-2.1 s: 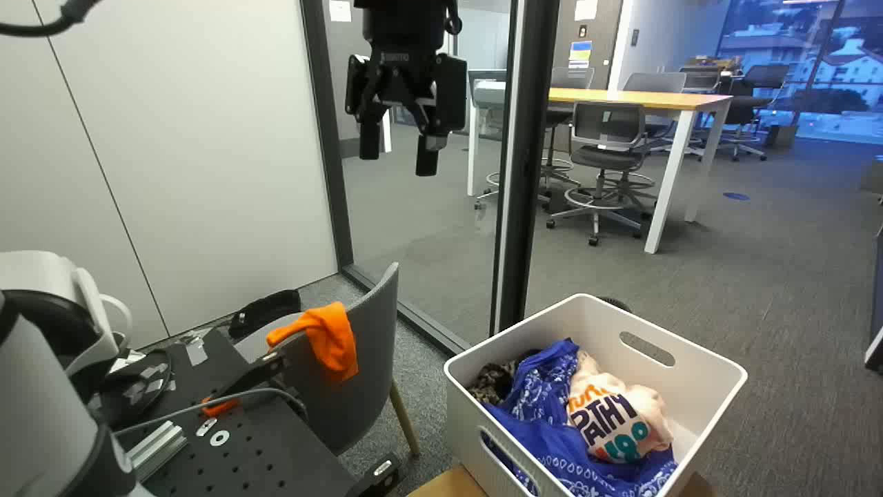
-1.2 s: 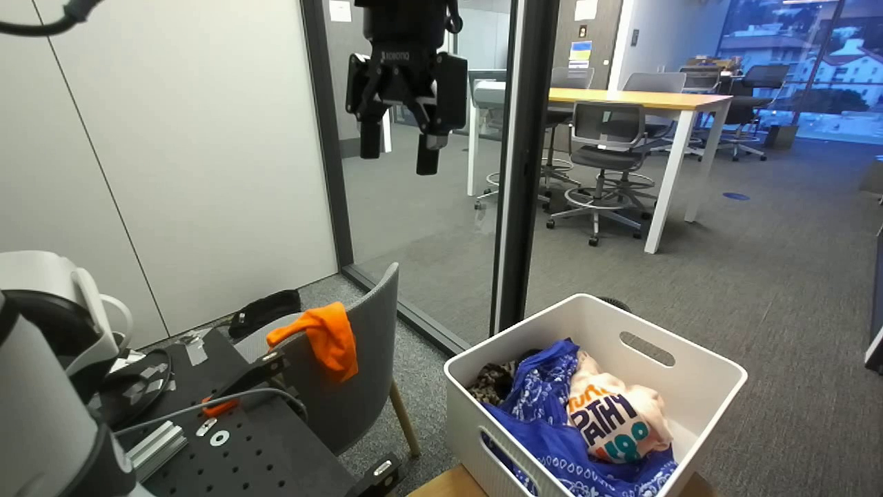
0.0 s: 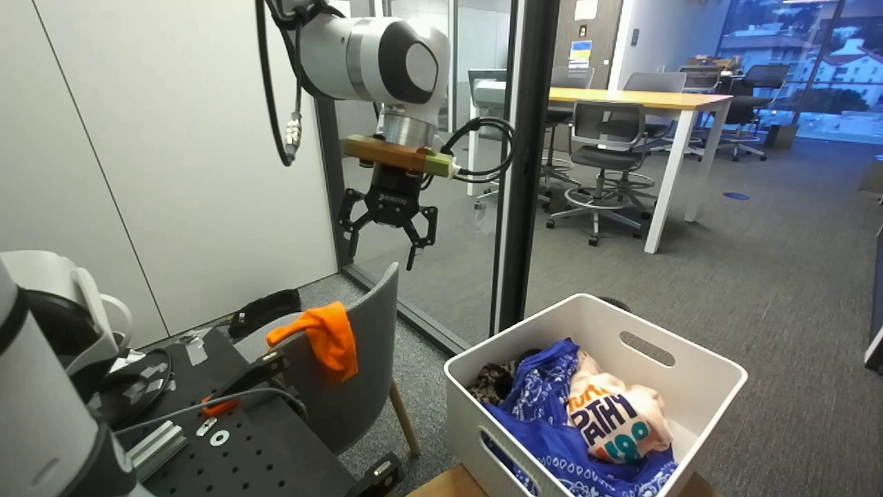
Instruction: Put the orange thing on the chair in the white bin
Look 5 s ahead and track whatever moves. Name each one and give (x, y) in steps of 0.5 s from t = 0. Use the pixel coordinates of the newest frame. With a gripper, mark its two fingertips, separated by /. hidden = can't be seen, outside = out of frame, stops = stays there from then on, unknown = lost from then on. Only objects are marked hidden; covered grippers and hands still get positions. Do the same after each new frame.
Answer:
gripper: (407, 270)/(354, 258) (362, 263)/(312, 256) (326, 280)/(278, 277) (316, 302)/(271, 304) (319, 308)/(277, 316) (322, 307)/(282, 318) (333, 309)/(295, 322) (338, 311)/(300, 324) (338, 311)/(300, 324) (332, 317)/(306, 326) (322, 322)/(317, 323)

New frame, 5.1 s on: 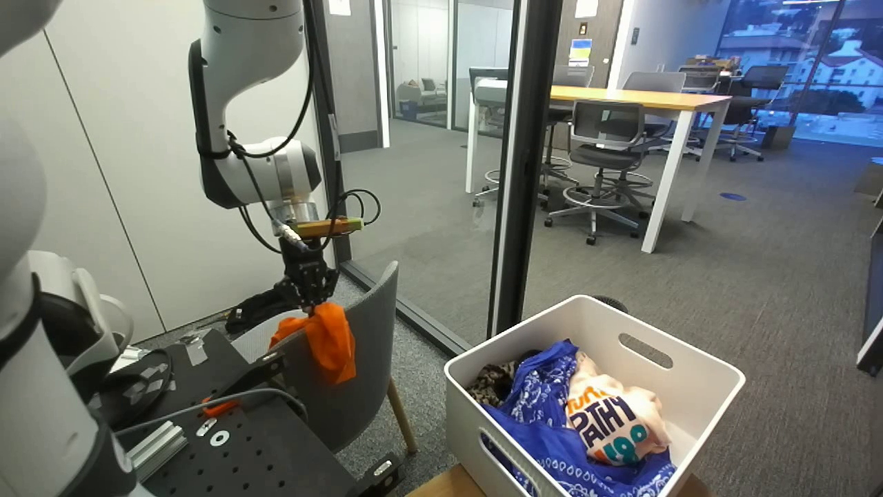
orange cloth: (324, 338) (325, 338) (330, 331) (382, 307) (455, 289) (525, 278) (604, 298) (622, 323) (620, 342) (616, 358) (610, 367)
gripper: (322, 322)/(317, 323) (322, 322)/(318, 324) (334, 313)/(330, 315) (395, 290)/(391, 292) (461, 258)/(455, 260) (525, 236)/(519, 238) (606, 259)/(599, 261) (633, 287)/(625, 287) (634, 310)/(627, 308) (626, 335)/(620, 333) (623, 342)/(617, 340)

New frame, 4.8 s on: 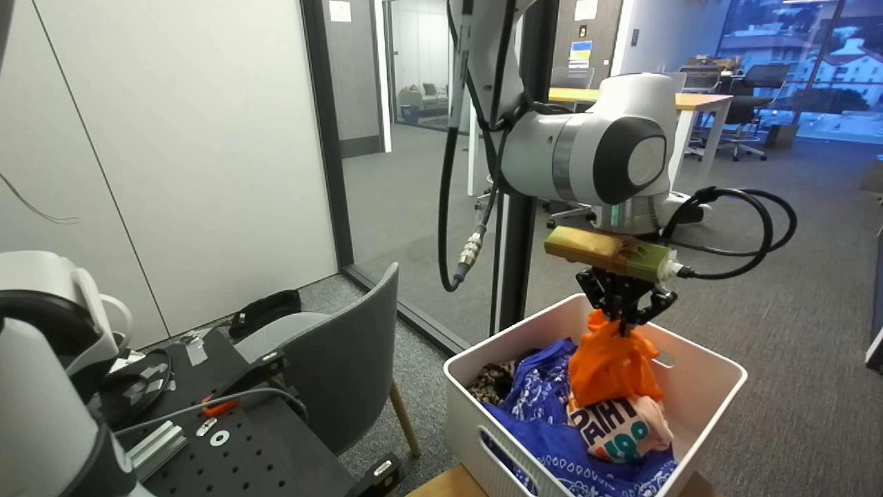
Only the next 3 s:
orange cloth: (613, 363) (607, 373) (603, 388) stops
gripper: (623, 341)/(617, 339) (626, 343)/(613, 338) (642, 346)/(597, 327) (615, 329)/(563, 307) (543, 284)/(497, 265) (427, 231)/(386, 212) (355, 194)/(310, 175)

